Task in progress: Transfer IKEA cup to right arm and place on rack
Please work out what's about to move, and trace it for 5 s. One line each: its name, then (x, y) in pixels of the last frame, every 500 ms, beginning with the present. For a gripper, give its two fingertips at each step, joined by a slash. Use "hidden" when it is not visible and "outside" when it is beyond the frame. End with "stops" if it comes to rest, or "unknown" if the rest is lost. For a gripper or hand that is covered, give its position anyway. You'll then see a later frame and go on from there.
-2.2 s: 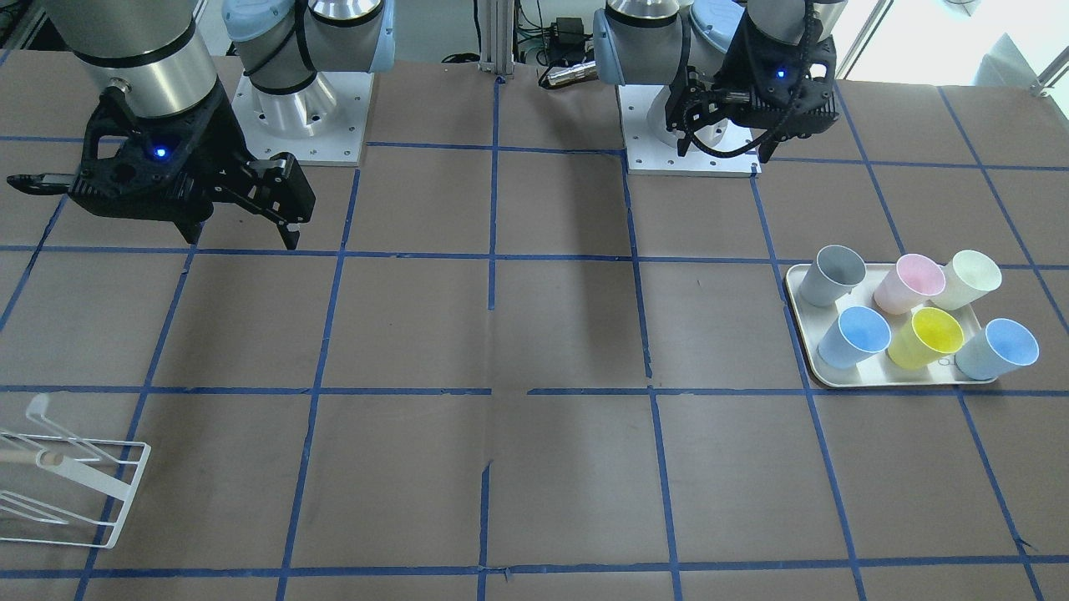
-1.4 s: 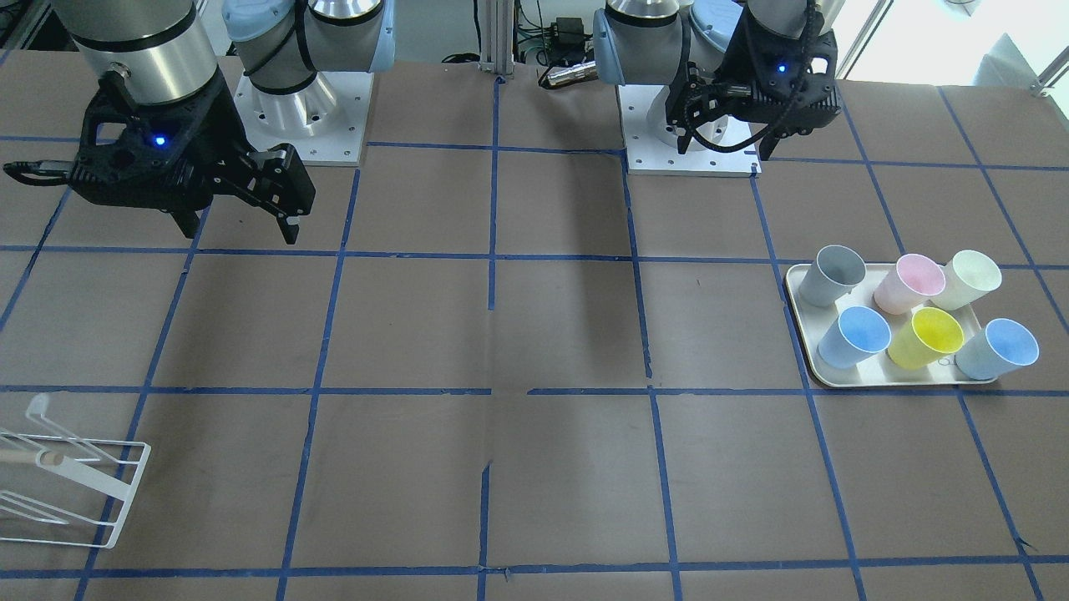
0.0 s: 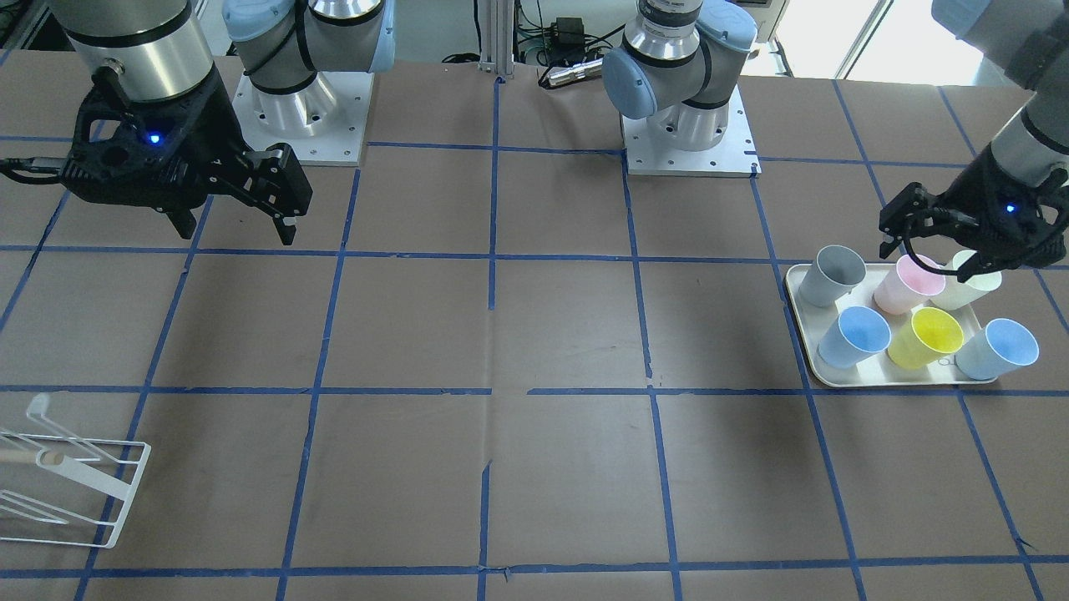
light blue cup: (853, 337) (853, 337) (853, 337) (853, 337) (853, 337) (856, 337) (858, 337) (832, 336) (747, 273) (650, 194) (573, 141)
robot's left gripper: (953, 276)/(882, 255) (945, 327)/(881, 302) (927, 342)/(879, 321) (911, 351)/(867, 329) (902, 357)/(861, 336) (883, 358)/(860, 346) (881, 351)/(880, 350) (867, 348)/(866, 348) (772, 291)/(771, 291) (663, 188)/(663, 187) (584, 147)/(584, 147)
robot's right gripper: (284, 237)/(194, 231) (277, 236)/(187, 229) (278, 233)/(188, 226) (310, 234)/(227, 233) (315, 215)/(253, 217) (329, 188)/(296, 188) (358, 180)/(342, 182) (394, 159)/(391, 169) (426, 147)/(420, 175) (429, 149)/(424, 191) (423, 156)/(425, 198)

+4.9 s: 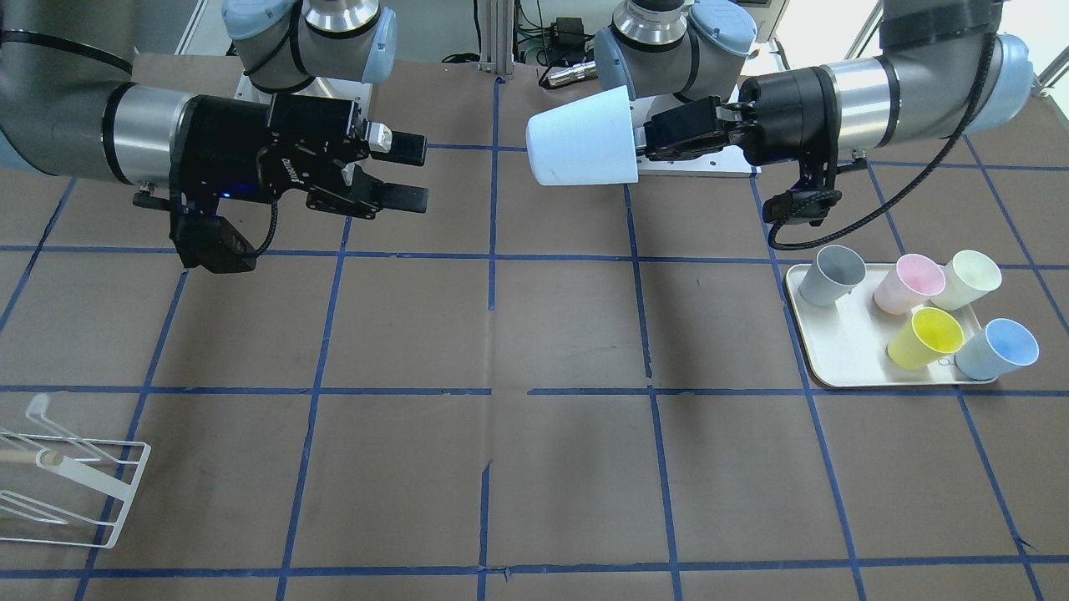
light blue cup: (583, 140) (544, 145) (530, 148) (519, 150) (514, 147) (509, 144) (505, 141) (507, 138) (508, 135) (506, 136) (500, 142)
robot's left gripper: (599, 148)/(599, 148) (549, 151)/(549, 151) (535, 160)/(535, 159) (525, 158)/(526, 158) (512, 154)/(512, 153) (511, 150)/(511, 150) (511, 148)/(511, 147) (512, 144)/(512, 143) (515, 146)/(518, 140) (543, 149)/(559, 135) (624, 165)/(619, 149)
robot's right gripper: (424, 155)/(426, 198) (426, 148)/(428, 187) (447, 138)/(446, 179) (469, 133)/(466, 175) (481, 138)/(475, 178) (482, 133)/(477, 173) (484, 131)/(479, 170) (490, 134)/(486, 164) (488, 131)/(486, 162) (486, 130)/(484, 162) (482, 134)/(475, 165)

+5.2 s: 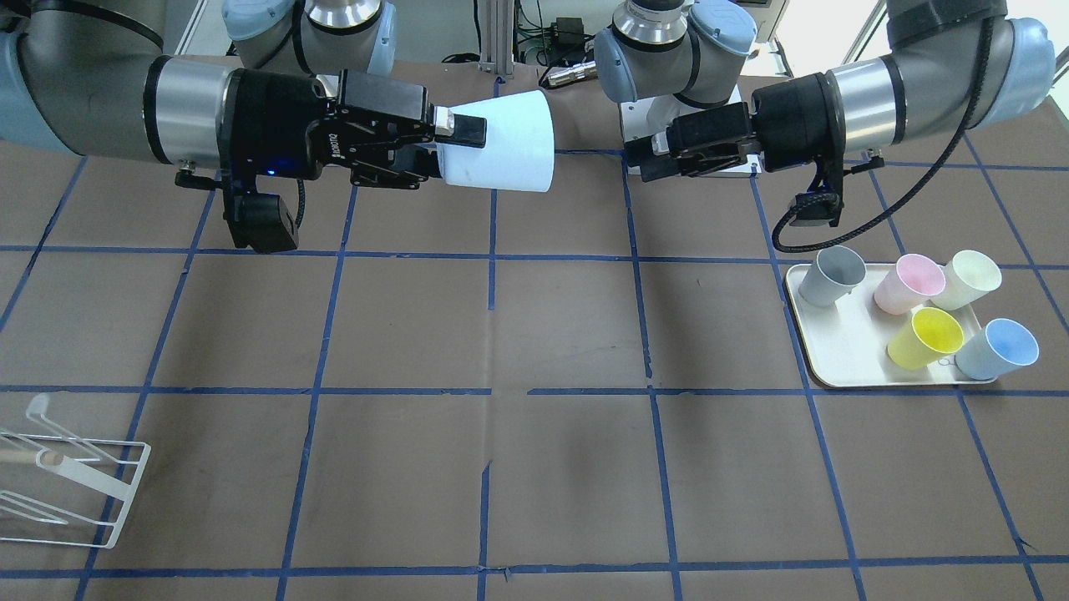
light blue cup: (498, 144) (440, 195) (383, 246) (261, 305) (71, 372) (36, 394) (34, 407) (38, 416) (51, 418) (63, 419) (63, 421)
robot's left gripper: (654, 179)/(632, 166) (780, 201)/(724, 203) (809, 186)/(736, 193) (773, 170)/(699, 170) (763, 162)/(690, 162) stops
robot's right gripper: (481, 146)/(467, 175) (448, 205)/(417, 224) (352, 266)/(308, 273) (164, 319)/(104, 308) (48, 365)/outside (45, 395)/outside (41, 407)/outside (42, 418)/outside (58, 416)/outside (151, 348)/(63, 340) (273, 267)/(182, 266)

